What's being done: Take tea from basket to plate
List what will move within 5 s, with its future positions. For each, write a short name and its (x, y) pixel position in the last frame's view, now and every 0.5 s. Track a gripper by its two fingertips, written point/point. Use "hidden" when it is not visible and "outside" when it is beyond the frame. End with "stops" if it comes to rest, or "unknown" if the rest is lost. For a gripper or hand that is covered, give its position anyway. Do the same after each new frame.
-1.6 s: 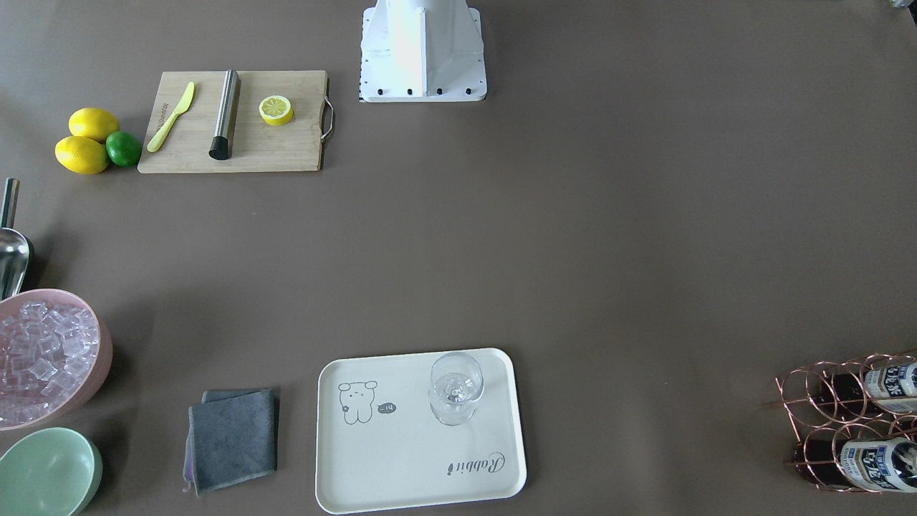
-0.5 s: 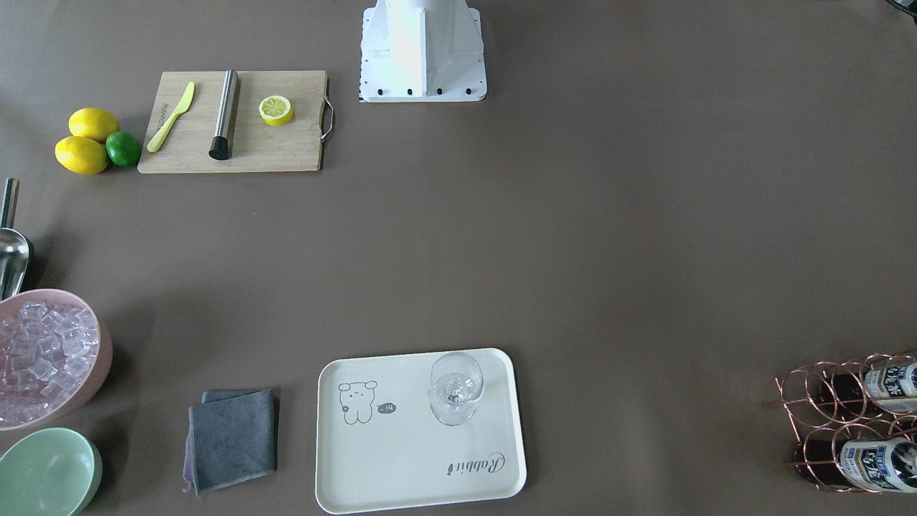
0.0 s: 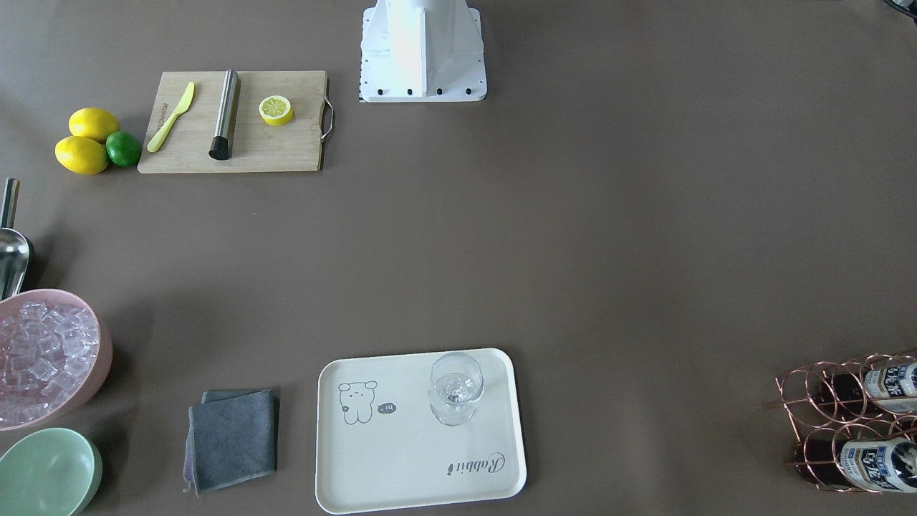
copper wire basket: (880, 421) (882, 413) (851, 356) (753, 287) (578, 235) (542, 210) (506, 186) (472, 168) (447, 180) (433, 182) (427, 177)
tea bottle with white cap: (864, 463) (866, 453) (825, 400) (713, 330) (528, 268) (490, 242) (453, 217) (418, 198) (390, 205) (376, 205) (371, 201)
tea bottle with white cap: (884, 388) (887, 380) (851, 324) (750, 254) (579, 201) (542, 178) (505, 156) (469, 140) (443, 154) (429, 157) (423, 153)
tea bottle with white cap: hidden hidden hidden (832, 315) (654, 266) (615, 238) (576, 209) (539, 189) (509, 201) (493, 204) (486, 199)
robot's left gripper: outside outside outside (855, 230)/(867, 246) (650, 155)/(656, 169) (580, 116)/(585, 130) (514, 104)/(517, 116) (465, 97)/(467, 109) (438, 108)/(439, 120) (428, 113)/(428, 125) (423, 114)/(423, 125)

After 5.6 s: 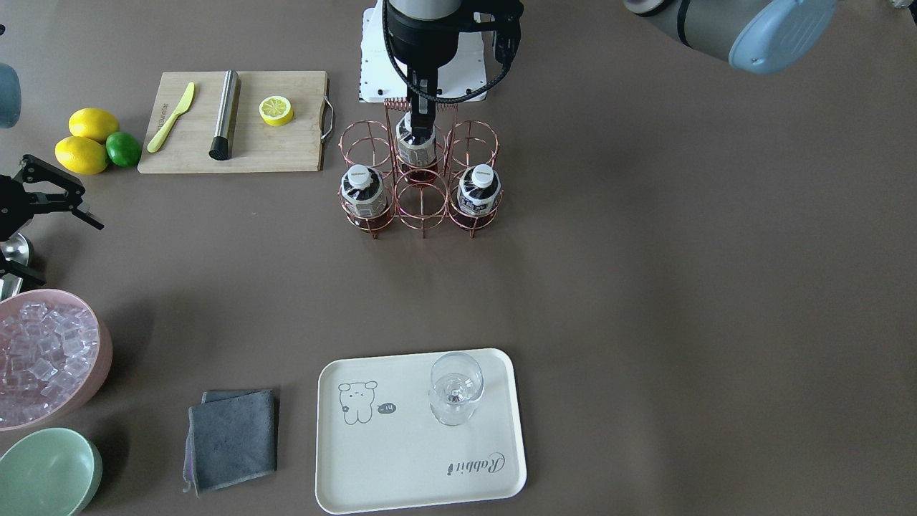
tea bottle with white cap: (364, 195) (364, 195) (364, 195) (364, 195) (364, 194) (364, 194) (364, 194) (364, 194) (363, 195) (354, 192) (344, 191)
robot's right gripper: (95, 227)/(40, 277) (163, 236)/(116, 295) (255, 218)/(225, 278) (316, 171)/(295, 230) (352, 132)/(334, 191) (369, 135)/(354, 190) (371, 146)/(358, 196) (372, 161)/(364, 190) (362, 172)/(356, 192) (352, 158)/(344, 179) (329, 140)/(318, 165)

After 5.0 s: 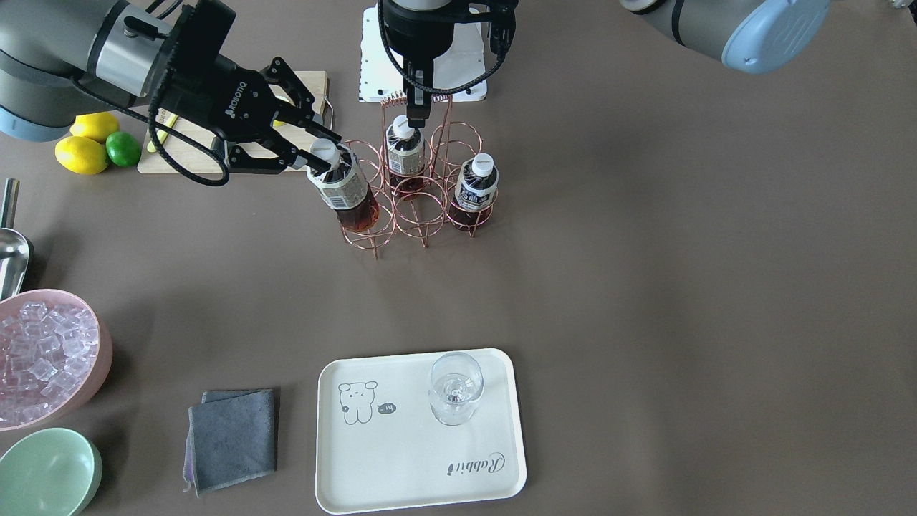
copper wire basket: (418, 181) (416, 175) (417, 177) (467, 201) (596, 257) (726, 312) (803, 343) (828, 350) (864, 382) (860, 391) (856, 400)
tea bottle with white cap: (345, 189) (304, 243) (289, 302) (294, 352) (312, 380) (330, 407) (340, 421) stops
tea bottle with white cap: (405, 155) (410, 150) (416, 152) (469, 174) (598, 225) (727, 277) (807, 307) (836, 315) (872, 345) (866, 352) (860, 359)
tea bottle with white cap: (474, 191) (476, 192) (479, 202) (531, 233) (667, 293) (803, 353) (880, 385) (898, 391) (914, 421) (911, 431) (907, 441)
robot's left gripper: (422, 118)/(422, 129) (427, 118)/(427, 129) (470, 110)/(472, 122) (590, 121)/(595, 134) (804, 167)/(812, 183) (906, 245)/(915, 263) outside outside outside outside outside
robot's right gripper: (330, 141)/(320, 165) (286, 202)/(270, 229) (298, 342)/(277, 368) (349, 376)/(331, 398) (358, 381)/(340, 402) (357, 381)/(338, 402) (350, 369)/(307, 419) (326, 353)/(272, 419) (251, 364)/(191, 433) (141, 394)/(66, 461) (10, 353)/outside

